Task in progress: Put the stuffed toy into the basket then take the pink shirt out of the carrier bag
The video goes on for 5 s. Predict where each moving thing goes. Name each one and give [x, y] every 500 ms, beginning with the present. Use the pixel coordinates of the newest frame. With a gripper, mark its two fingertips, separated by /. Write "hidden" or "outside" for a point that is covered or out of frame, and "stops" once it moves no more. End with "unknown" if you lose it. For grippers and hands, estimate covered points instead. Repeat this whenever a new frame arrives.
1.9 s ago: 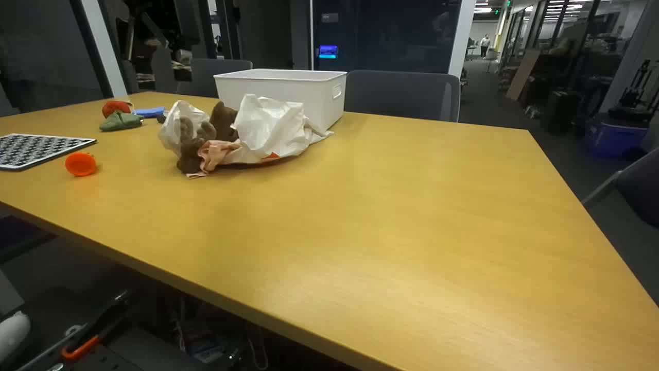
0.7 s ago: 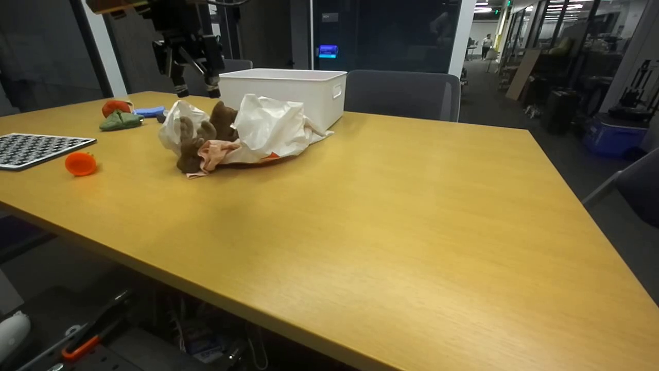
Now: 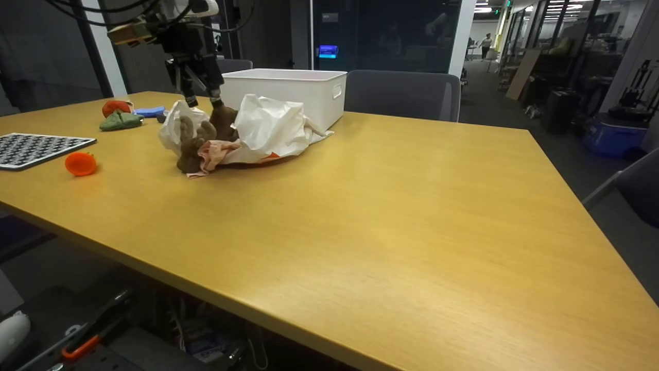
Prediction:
brown stuffed toy: [205, 137] [205, 138] [205, 138] [204, 129] [205, 97] [221, 68] [237, 39] [248, 22] [249, 27] hidden hidden
gripper: [219, 108]/[196, 108] [242, 125]/[220, 127] [237, 130]/[228, 131] [227, 127]/[225, 127] [223, 84]/[220, 85] [246, 13]/[244, 16] [253, 6]/[251, 9] [256, 3]/[252, 11] outside/[249, 14] outside/[251, 14] [249, 2]/[222, 23]

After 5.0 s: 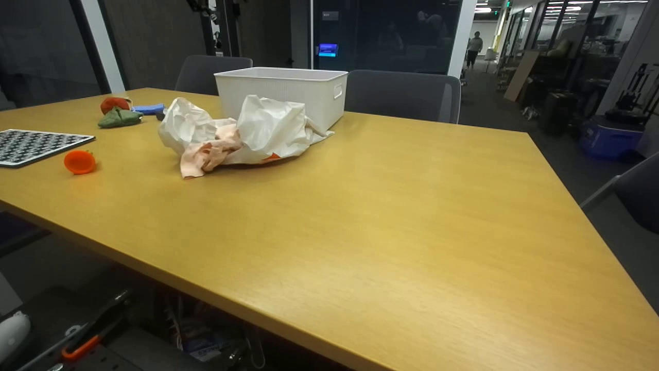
pink shirt: [216, 148] [216, 148] [216, 148] [216, 149] [216, 149] [216, 150] [216, 150] [216, 150] [215, 148] [225, 100] [258, 63]
gripper: [249, 2]/[222, 23] [225, 57]/[194, 67] [247, 102]/[220, 108] [251, 138]/[226, 134] [247, 130]/[222, 125] [247, 142]/[223, 137] [249, 150]/[232, 145] [245, 149]/[241, 148] [240, 141]/[239, 140] [235, 74]/[234, 74] outside

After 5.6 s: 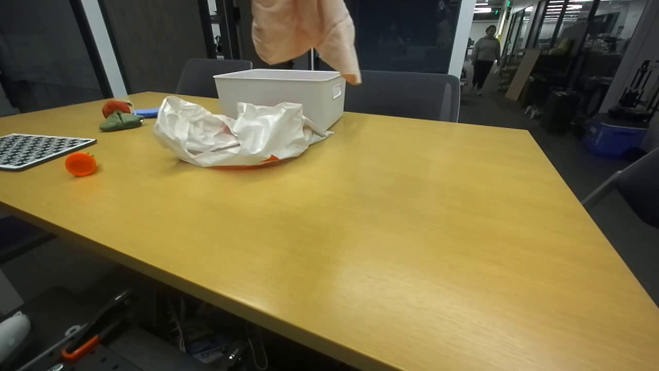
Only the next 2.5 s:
pink shirt: [304, 25] [299, 92] [293, 159] [291, 187] stops
gripper: outside outside [285, 135]/[284, 135] [292, 155]/[284, 153] [292, 91]/[273, 92] [223, 13]/[192, 24]

